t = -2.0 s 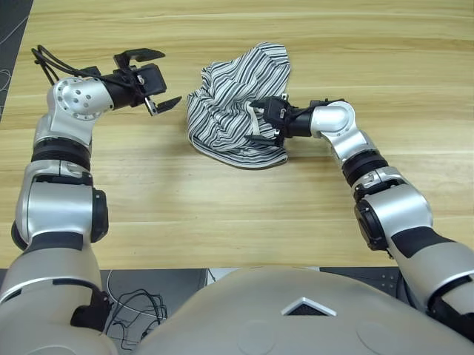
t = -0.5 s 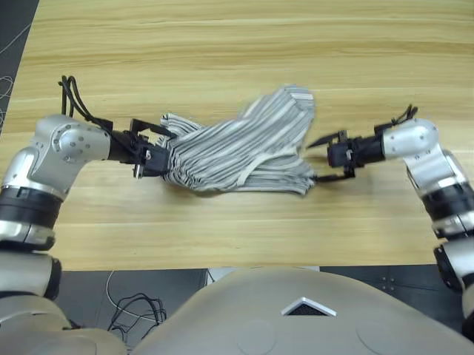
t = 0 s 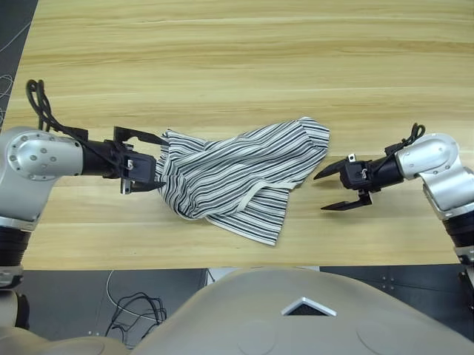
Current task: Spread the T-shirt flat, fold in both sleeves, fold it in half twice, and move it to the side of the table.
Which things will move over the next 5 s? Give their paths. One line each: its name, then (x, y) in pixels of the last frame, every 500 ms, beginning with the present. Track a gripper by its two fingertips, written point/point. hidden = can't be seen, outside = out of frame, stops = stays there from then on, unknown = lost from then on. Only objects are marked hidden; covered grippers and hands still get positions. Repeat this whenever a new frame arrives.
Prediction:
black and white striped T-shirt: (241, 177) (241, 177) (241, 177) (241, 177) (241, 176) (247, 157) (255, 135) (250, 135) (248, 136) (247, 137) (265, 141)
left gripper: (170, 144)/(166, 183) (181, 135)/(179, 177) (180, 134)/(179, 175) (182, 135)/(179, 177) (182, 136)/(179, 177) (195, 137)/(190, 178) (220, 143)/(209, 180) (230, 143)/(216, 177) (228, 131)/(218, 168) (227, 119)/(221, 158) (230, 113)/(226, 154)
right gripper: (313, 178)/(320, 209) (264, 143)/(263, 174) (260, 166)/(262, 196) (261, 176)/(262, 192) (262, 164)/(263, 172) (267, 74)/(268, 80) (270, 37)/(273, 46) (259, 76)/(263, 88) (260, 102)/(261, 114) (260, 128)/(259, 139) (284, 141)/(282, 151)

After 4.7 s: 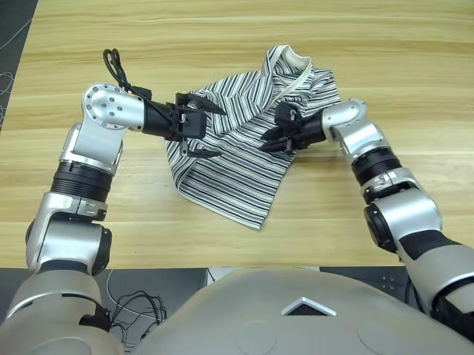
black and white striped T-shirt: (246, 138) (277, 143) (308, 148) (304, 143) (292, 128) (286, 120) (286, 128) (283, 128) (283, 126) (278, 124) (276, 124)
left gripper: (227, 114)/(222, 154) (233, 112)/(228, 154) (239, 110)/(235, 154) (289, 96)/(289, 136) (197, 69)/(217, 92) (78, 44)/(125, 43) (207, 80)/(220, 112) (250, 110)/(251, 149) (238, 107)/(235, 141) (191, 155)/(185, 189) (193, 156)/(190, 197)
right gripper: (261, 138)/(258, 149) (300, 142)/(298, 152) (339, 146)/(338, 155) (332, 143)/(331, 154) (326, 139)/(325, 152) (335, 140)/(337, 153) (330, 139)/(334, 153) (293, 137)/(294, 149) (286, 139)/(287, 152) (291, 136)/(294, 149) (295, 133)/(296, 147)

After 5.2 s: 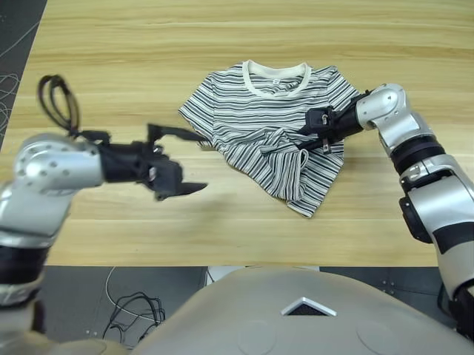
black and white striped T-shirt: (276, 124) (276, 124) (274, 133) (271, 141) (269, 149) (274, 156) stops
left gripper: (209, 140)/(208, 185) (274, 130)/(265, 166) (253, 144)/(245, 180) (232, 159)/(224, 194) (211, 173)/(204, 208) (201, 161)/(196, 197) (191, 109)/(202, 140) (185, 83)/(204, 107) (186, 97)/(197, 111) (187, 110)/(191, 115) (190, 101)/(193, 104)
right gripper: (295, 133)/(296, 146) (298, 133)/(298, 147) (303, 149)/(304, 162) (308, 165)/(311, 177) (313, 180)/(317, 192) (324, 197)/(329, 208) (319, 175)/(325, 187) (316, 161)/(322, 175) (314, 162)/(319, 175) (311, 162)/(316, 175) (308, 162)/(313, 175)

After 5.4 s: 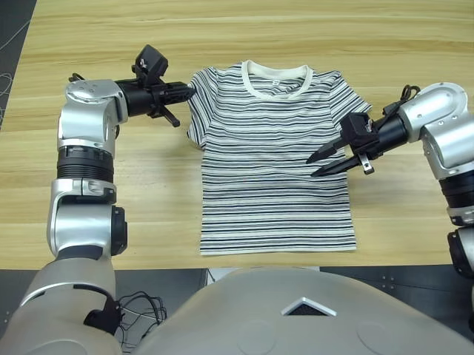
left gripper: (193, 89)/(196, 92) (212, 91)/(217, 97) (232, 92)/(238, 103) (237, 77)/(244, 91) (189, 33)/(201, 48) (179, 28)/(192, 44) (179, 33)/(192, 47) (179, 33)/(192, 49) (180, 33)/(193, 49) stops
right gripper: (306, 163)/(310, 175) (306, 156)/(310, 169) (306, 149)/(310, 163) (333, 98)/(332, 112) (354, 76)/(340, 88) (363, 94)/(346, 106) (366, 98)/(350, 112) (359, 104)/(354, 107) (356, 97)/(352, 101) (349, 93)/(346, 97) (329, 99)/(325, 107)

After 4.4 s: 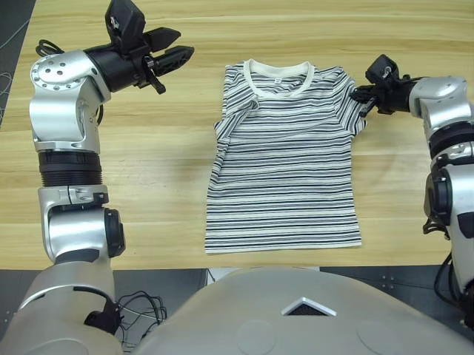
left gripper: (181, 33)/(195, 50) (182, 33)/(196, 49) (183, 33)/(196, 48) (184, 32)/(197, 48) (184, 55)/(194, 74) (187, 162)/(183, 187) (206, 205)/(196, 228) (222, 219)/(209, 241) (227, 220)/(217, 237) (228, 227)/(223, 234) (204, 213)/(202, 217)
right gripper: (353, 92)/(350, 95) (333, 98)/(329, 105) (313, 104)/(309, 114) (300, 103)/(296, 115) (309, 109)/(308, 124) (358, 173)/(365, 199) (350, 200)/(365, 223) (340, 215)/(357, 237) (335, 228)/(348, 244) (337, 225)/(342, 232) (347, 208)/(348, 214)

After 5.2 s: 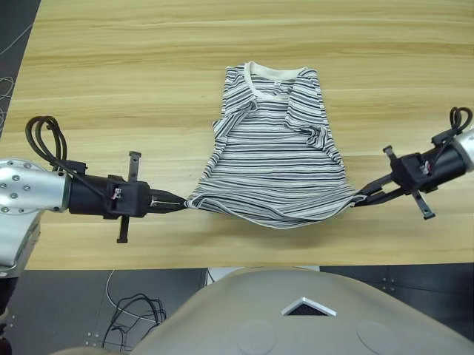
black and white striped T-shirt: (274, 152) (273, 185) (272, 157) (270, 138) (270, 131) (270, 137) (270, 137) (269, 137) (253, 164) (249, 171) (249, 171)
left gripper: (188, 201)/(187, 206) (190, 248)/(188, 254) (186, 169)/(184, 175) (189, 115)/(191, 120) (190, 87)/(194, 93) (194, 100)/(199, 107) (209, 113)/(211, 120) (222, 111)/(220, 118) (208, 84)/(204, 90) (159, 33)/(155, 42) (158, 23)/(153, 33)
right gripper: (354, 196)/(354, 204) (368, 223)/(365, 234) (367, 163)/(363, 175) (350, 114)/(344, 122) (337, 82)/(331, 89) (328, 82)/(321, 94) (309, 94)/(304, 107) (304, 105)/(303, 119) (277, 150)/(277, 163) (286, 136)/(285, 151) (257, 128)/(256, 142)

